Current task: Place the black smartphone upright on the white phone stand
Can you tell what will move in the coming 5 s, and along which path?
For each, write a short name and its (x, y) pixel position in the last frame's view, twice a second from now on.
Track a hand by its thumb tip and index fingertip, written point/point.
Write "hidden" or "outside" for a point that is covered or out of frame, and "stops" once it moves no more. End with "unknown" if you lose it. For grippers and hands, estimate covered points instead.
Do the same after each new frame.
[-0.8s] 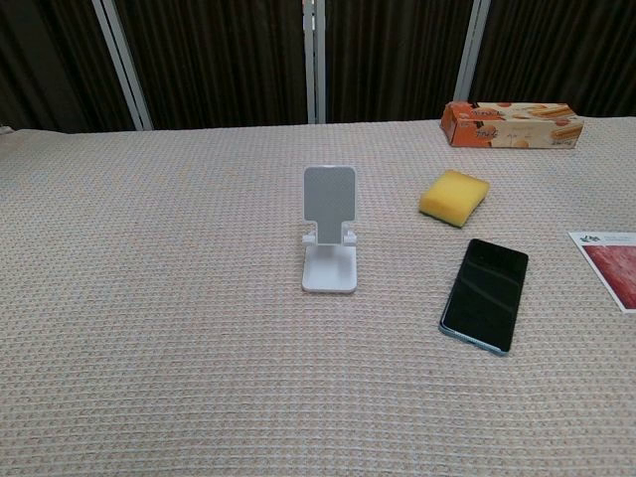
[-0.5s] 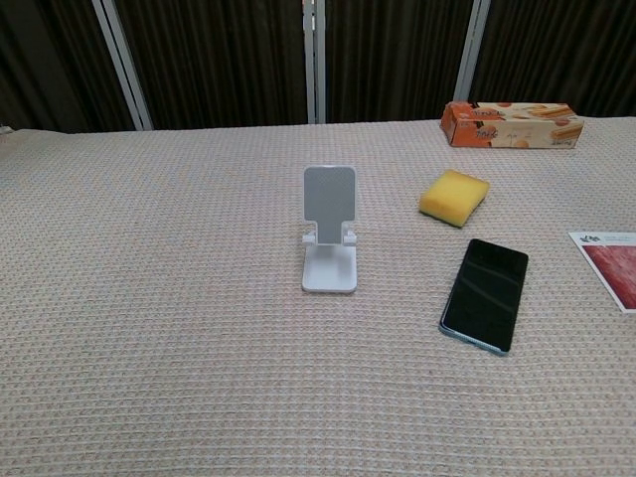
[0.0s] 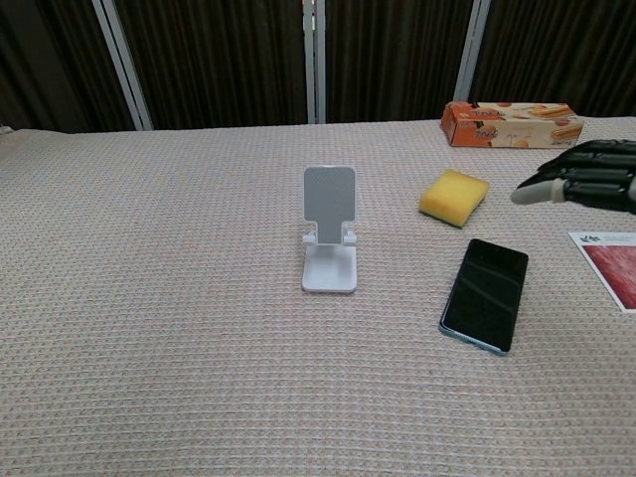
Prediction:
black smartphone: (485, 295) (485, 295) (490, 296) (497, 281) (487, 217) (392, 127) (317, 121) (316, 145) (330, 158) (327, 164) (327, 170)
five-fingered robot hand: (634, 260)/(515, 197) (567, 301)/(466, 251) (534, 314)/(452, 280) (531, 297)/(459, 269) (523, 229)/(448, 207) (428, 155)/(348, 146) (355, 154)/(279, 158) (353, 178)/(283, 186) (365, 191)/(298, 197) (362, 197)/(295, 203) (361, 204)/(294, 208)

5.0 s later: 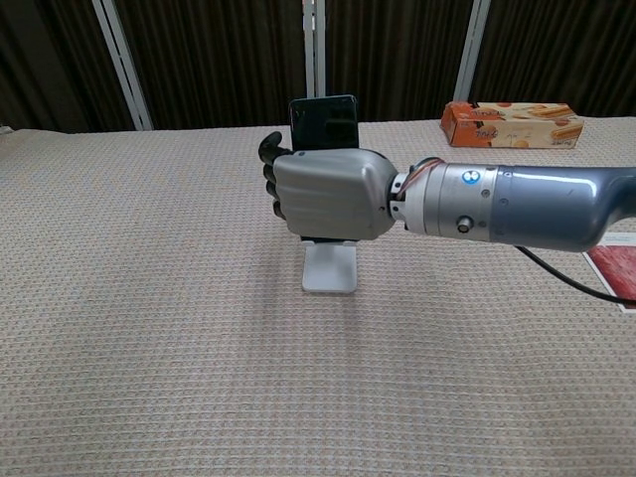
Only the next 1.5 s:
five-fingered robot hand: (361, 204)/(294, 208) (364, 205)/(281, 205) (386, 188)/(293, 170) (528, 177)/(440, 91)

